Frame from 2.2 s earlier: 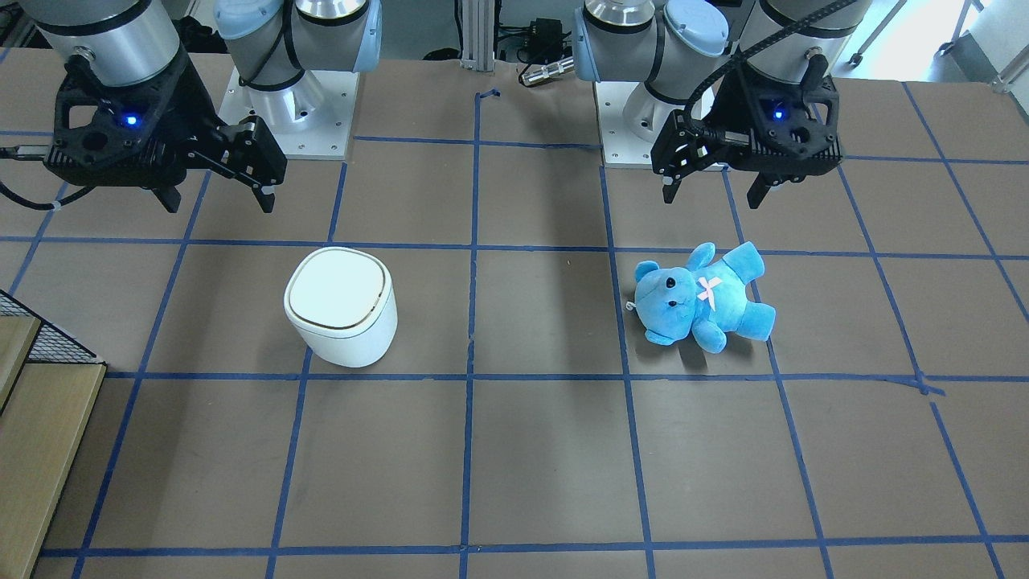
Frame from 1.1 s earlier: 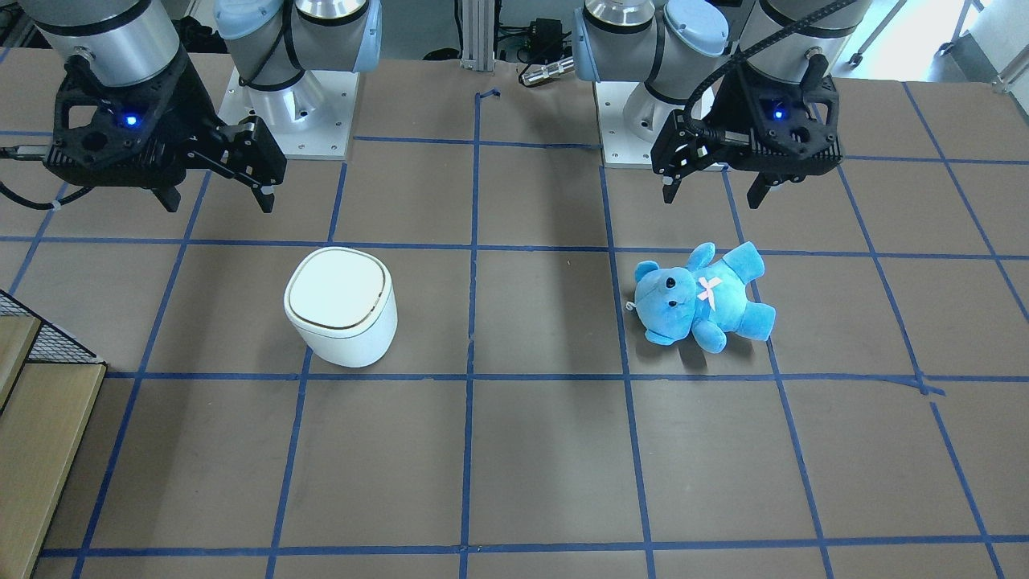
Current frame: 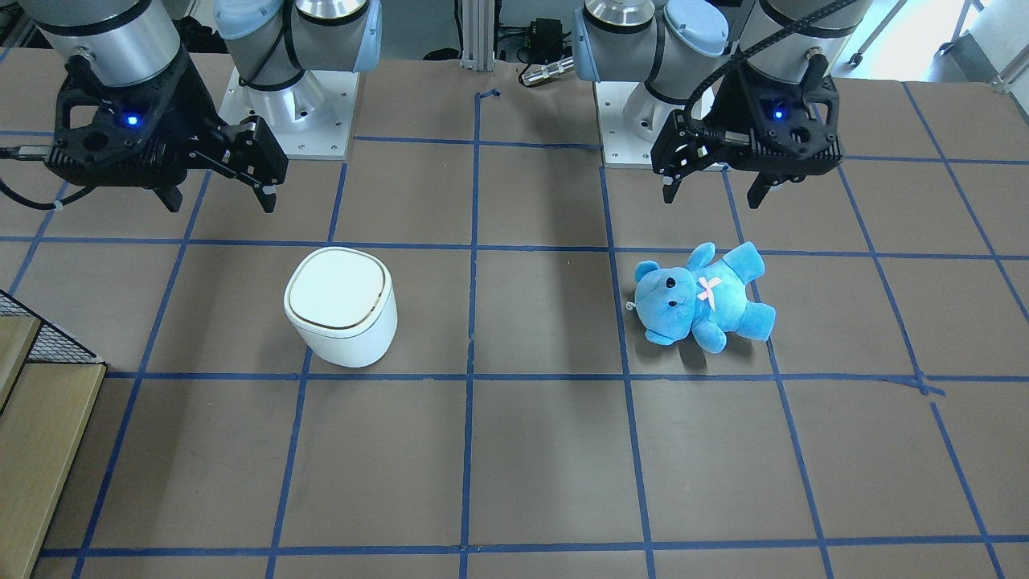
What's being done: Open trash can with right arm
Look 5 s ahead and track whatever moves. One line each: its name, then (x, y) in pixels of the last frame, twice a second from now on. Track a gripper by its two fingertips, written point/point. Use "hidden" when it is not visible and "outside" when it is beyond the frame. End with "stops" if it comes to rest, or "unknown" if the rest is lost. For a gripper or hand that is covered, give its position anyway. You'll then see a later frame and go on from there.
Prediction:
robot's right gripper: (287, 209)/(206, 208) (290, 209)/(208, 208) (308, 212)/(246, 209) (324, 223)/(321, 223) (336, 245)/(335, 245) (327, 268)/(326, 268) (332, 278)/(332, 278) (337, 277)/(337, 277) (334, 277)/(334, 277) (328, 260)/(327, 260) (309, 233)/(307, 232)

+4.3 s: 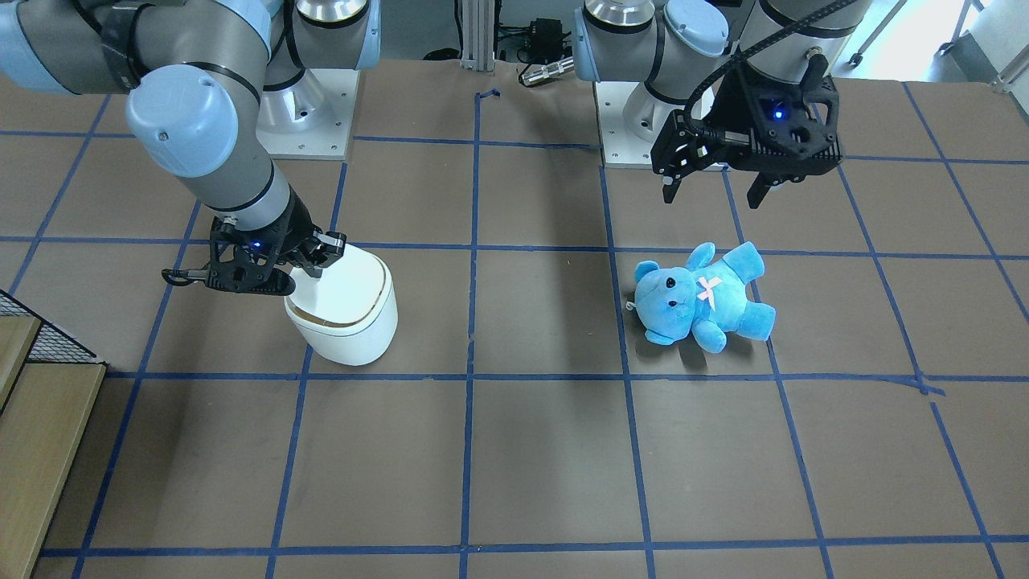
robot's right gripper: (331, 267)/(331, 267) (316, 243)/(316, 243) (305, 226)/(282, 224) (301, 217)/(240, 218) (278, 211)/(196, 217) (272, 202)/(191, 208) (265, 208)/(181, 212) (264, 215)/(179, 217) (272, 209)/(190, 210) (285, 207)/(203, 209) (285, 208)/(203, 210)

